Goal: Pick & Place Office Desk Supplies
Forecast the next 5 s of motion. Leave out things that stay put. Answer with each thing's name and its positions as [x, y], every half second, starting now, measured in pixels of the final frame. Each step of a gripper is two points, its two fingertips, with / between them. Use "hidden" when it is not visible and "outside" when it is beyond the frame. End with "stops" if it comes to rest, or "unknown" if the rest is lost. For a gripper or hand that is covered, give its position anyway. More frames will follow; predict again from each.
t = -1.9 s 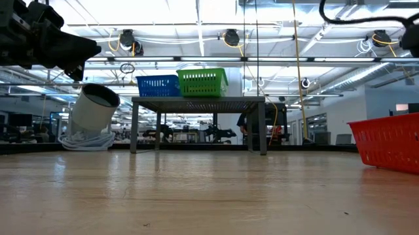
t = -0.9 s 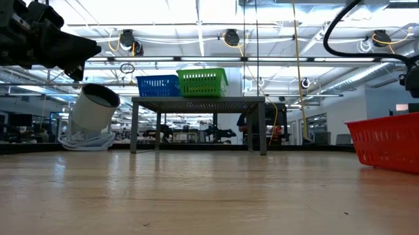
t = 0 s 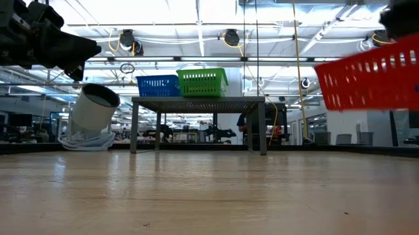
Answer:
red plastic basket: [376, 77] [335, 30] [305, 44] [276, 58] [266, 71] [254, 78] [248, 81] stops
robot's right gripper: outside [354, 66]/[354, 66] [298, 62]/[298, 62] [287, 76]/[287, 76] [284, 86]/[284, 86] [269, 95]/[269, 95] [263, 96]/[263, 96] stops

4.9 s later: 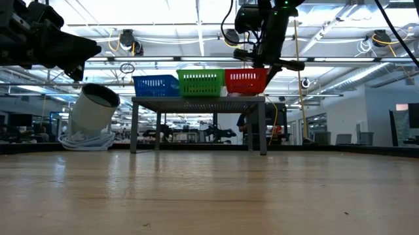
robot's right gripper: [260, 96]/[262, 96] [260, 95]/[263, 96] [258, 95]/[262, 96] [255, 94]/[262, 96] [255, 94]/[261, 96] [260, 92]/[266, 93] [259, 88]/[266, 89] [260, 86]/[266, 87] [257, 64]/[263, 66] [256, 7]/[258, 12] [308, 6]/[304, 13]

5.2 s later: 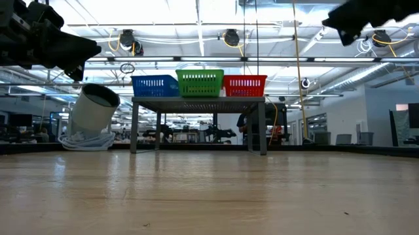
robot's right gripper: [325, 22]/[321, 27] [344, 49]/[339, 53] [328, 63]/[324, 66] [326, 73]/[323, 75] stops

